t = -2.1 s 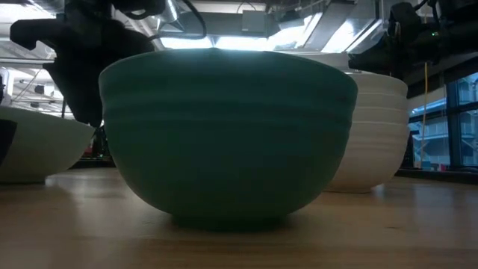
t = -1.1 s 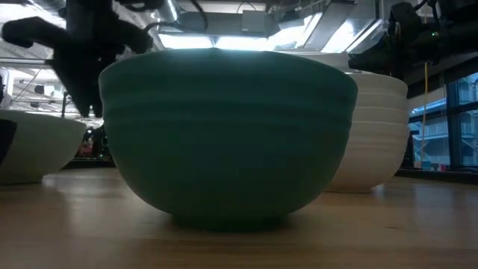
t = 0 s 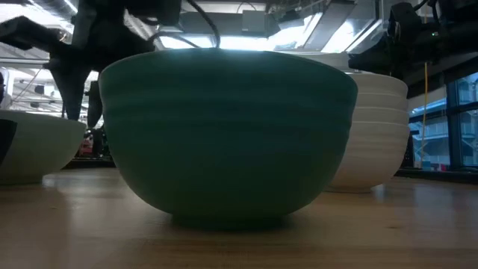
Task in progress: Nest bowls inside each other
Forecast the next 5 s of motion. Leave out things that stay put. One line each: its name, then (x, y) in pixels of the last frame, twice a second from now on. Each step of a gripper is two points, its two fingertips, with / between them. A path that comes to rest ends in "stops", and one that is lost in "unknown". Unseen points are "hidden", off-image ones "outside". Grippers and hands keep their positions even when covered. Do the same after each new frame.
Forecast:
pale green bowl: (21, 146) (15, 147) (28, 144) (102, 131) (215, 22) (273, 10) (313, 19) (335, 42) (340, 69) (297, 89) hidden
stack of white bowls: (350, 132) (350, 132) (350, 132) (350, 132) (350, 132) (350, 132) (350, 132) (349, 133) (340, 134) (306, 132) hidden
robot's left gripper: (89, 125)/(74, 122) (83, 140)/(70, 138) (82, 144)/(82, 144) (132, 137)/(132, 137) (232, 30)/(232, 30) (270, 21)/(270, 21) (306, 39)/(306, 39) (321, 56)/(321, 55) (308, 96)/(308, 96) (277, 108)/(277, 108) (244, 111)/(244, 111)

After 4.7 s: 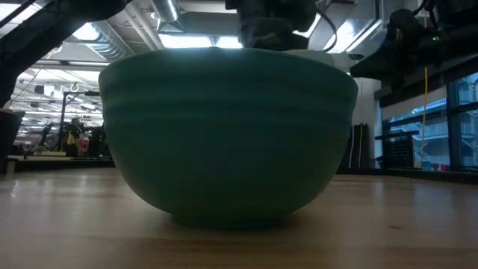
robot's left gripper: (264, 110)/(264, 110) (246, 114)/(246, 112) (247, 116)/(248, 113) (275, 62)/(277, 55) outside outside outside (156, 4)/outside (155, 10)/(151, 2) (152, 16)/(147, 8) (152, 16)/(147, 8)
robot's right gripper: (354, 70)/(354, 72) (354, 71)/(354, 72) (354, 71)/(354, 72) (354, 70)/(354, 72) (354, 70)/(354, 72) (354, 68)/(354, 70) (347, 72)/(347, 74) (303, 96)/(304, 97) (258, 108)/(263, 114) (264, 132)/(275, 139) (274, 138)/(285, 143)

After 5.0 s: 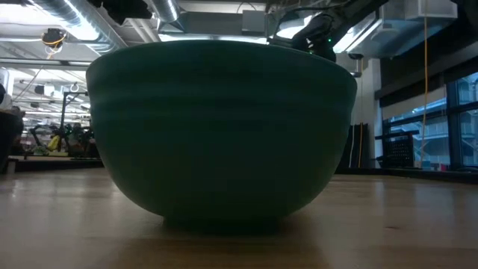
turquoise bowl: hidden hidden hidden hidden hidden (261, 27) (260, 44) (258, 66) (256, 78) hidden hidden
robot's right gripper: (274, 138)/(285, 143) (273, 141)/(284, 147) (271, 151)/(279, 155) (275, 153)/(275, 154) (269, 118)/(269, 118) (272, 67)/(273, 67) (260, 49)/(260, 49) (262, 88)/(262, 88) (259, 84)/(260, 87) (256, 83)/(258, 88) (250, 28)/(252, 33)

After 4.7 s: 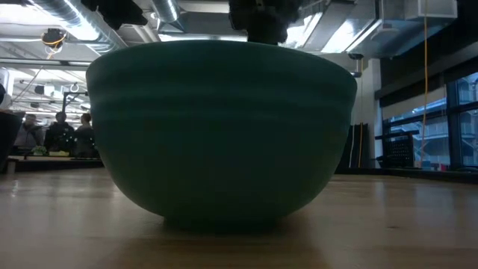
dark green bowl: (222, 134) (222, 134) (222, 134) (222, 134) (222, 134) (222, 134) (222, 134) (222, 134) (224, 135) (230, 136) (234, 120)
robot's left gripper: (147, 23)/(142, 14) (147, 22)/(143, 14) (172, 21)/(164, 11) outside outside outside (157, 3)/outside (143, 20)/outside (162, 79)/(109, 68) (161, 92)/(115, 81) (148, 100)/(144, 99)
robot's right gripper: (246, 71)/(248, 77) (273, 18)/(274, 22) (312, 39)/(313, 44) (327, 55)/(328, 61) (329, 52)/(330, 59) (328, 52)/(330, 60) (329, 51)/(331, 59) (330, 51)/(331, 59) stops

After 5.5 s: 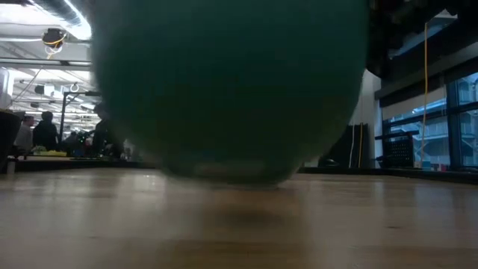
dark green bowl: (230, 78) (244, 5) (246, 14) (249, 65) stops
robot's left gripper: outside outside outside (237, 46)/(237, 46) (240, 32)/(236, 28) (256, 19)/(249, 6) outside outside outside outside (165, 5)/outside
robot's right gripper: (337, 62)/(339, 70) (339, 64)/(341, 72) (339, 65)/(341, 72) (341, 66)/(342, 73) (341, 67)/(343, 74) (341, 67)/(343, 74) (342, 67)/(343, 74) (348, 68)/(349, 75) (342, 20)/(343, 25) (349, 20)/(350, 24) (346, 37)/(348, 41)

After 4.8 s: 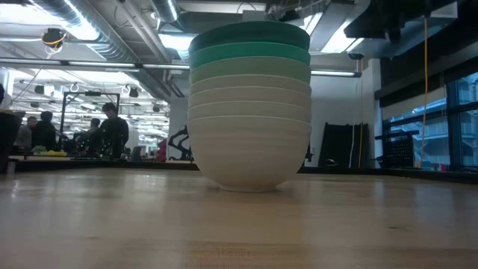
robot's left gripper: outside (160, 29)/(161, 24) (153, 53)/(155, 49) (147, 67)/(149, 64) stops
robot's right gripper: (348, 30)/(350, 34) (342, 57)/(344, 61) (342, 61)/(344, 65) (342, 62)/(344, 65) (341, 76)/(344, 79) (340, 74)/(343, 76) (342, 79)/(345, 81) stops

